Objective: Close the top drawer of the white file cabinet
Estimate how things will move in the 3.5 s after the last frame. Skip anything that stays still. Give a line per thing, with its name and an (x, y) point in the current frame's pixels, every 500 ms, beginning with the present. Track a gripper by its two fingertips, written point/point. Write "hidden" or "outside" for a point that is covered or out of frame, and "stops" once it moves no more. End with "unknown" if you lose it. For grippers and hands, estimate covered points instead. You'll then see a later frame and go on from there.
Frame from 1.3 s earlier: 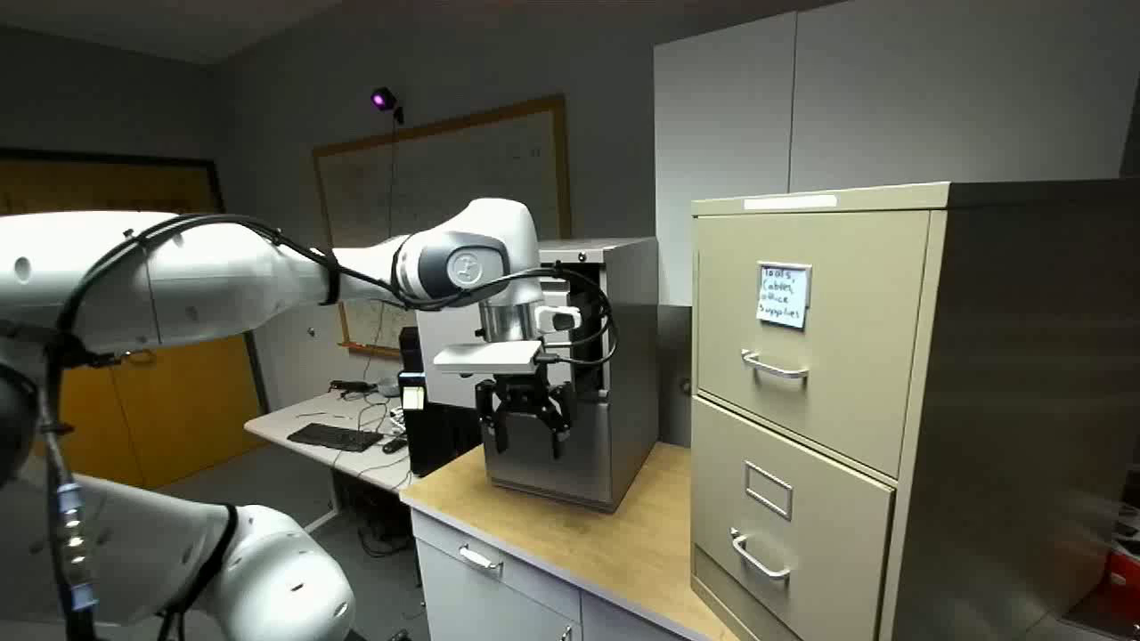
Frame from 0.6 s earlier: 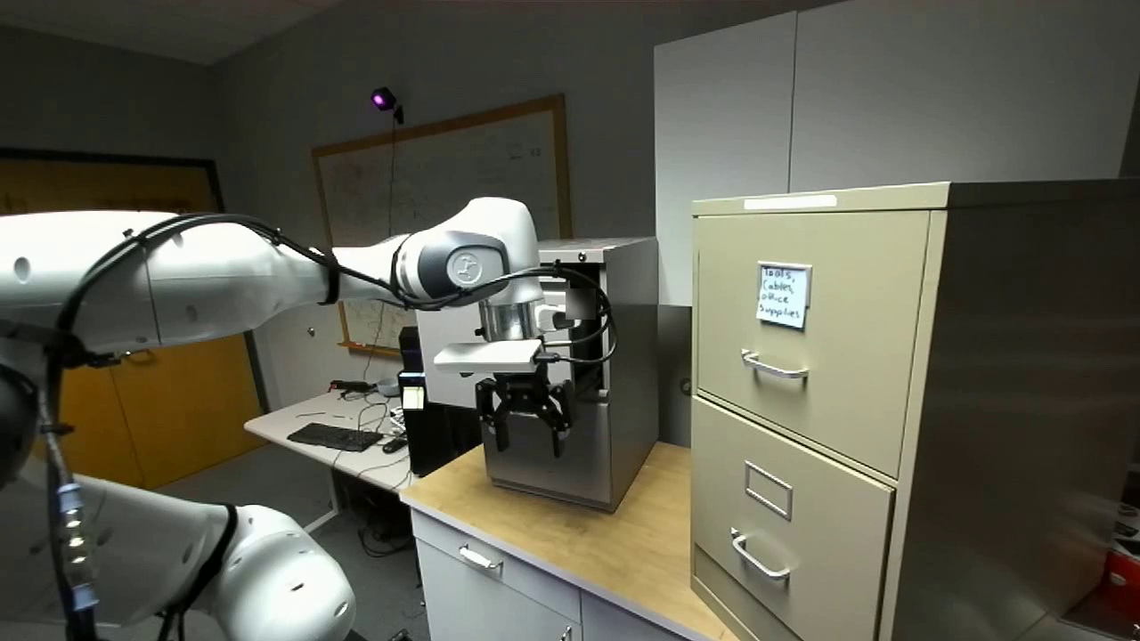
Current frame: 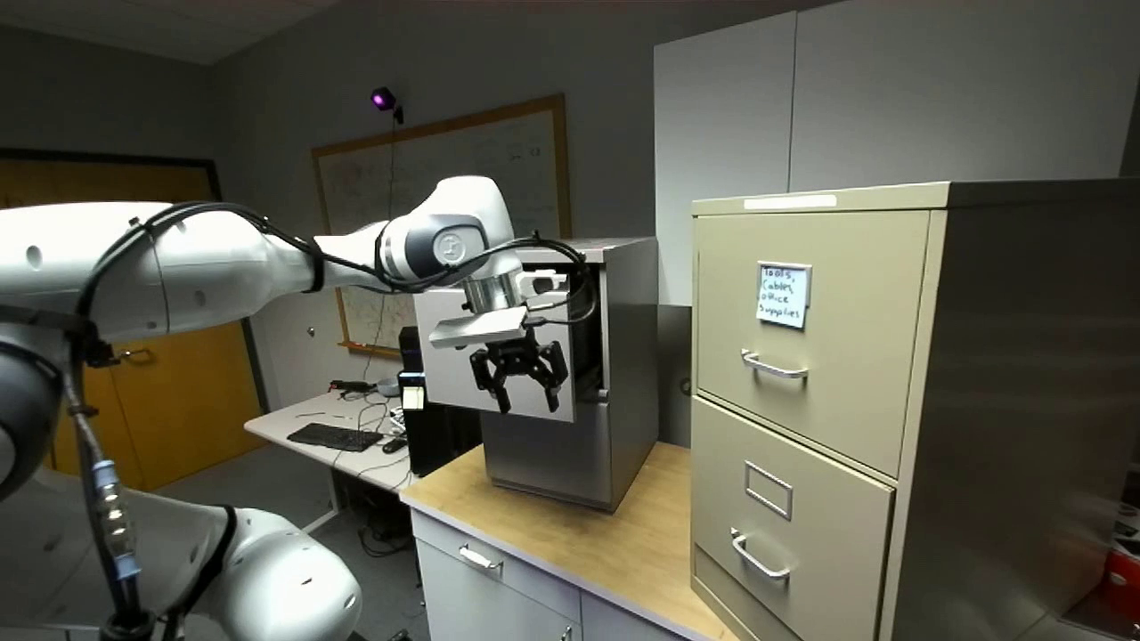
white file cabinet drawer: (509, 345) (509, 345) (509, 345) (511, 345) (518, 340) (528, 335) (538, 329) (541, 328)
gripper: (556, 408)/(509, 411) (528, 349)/(512, 350) (522, 306)/(521, 305) (529, 289)/(528, 288) (541, 286)/(541, 286) (554, 282)/(554, 282) (571, 278)/(570, 277) (583, 277)/(583, 276)

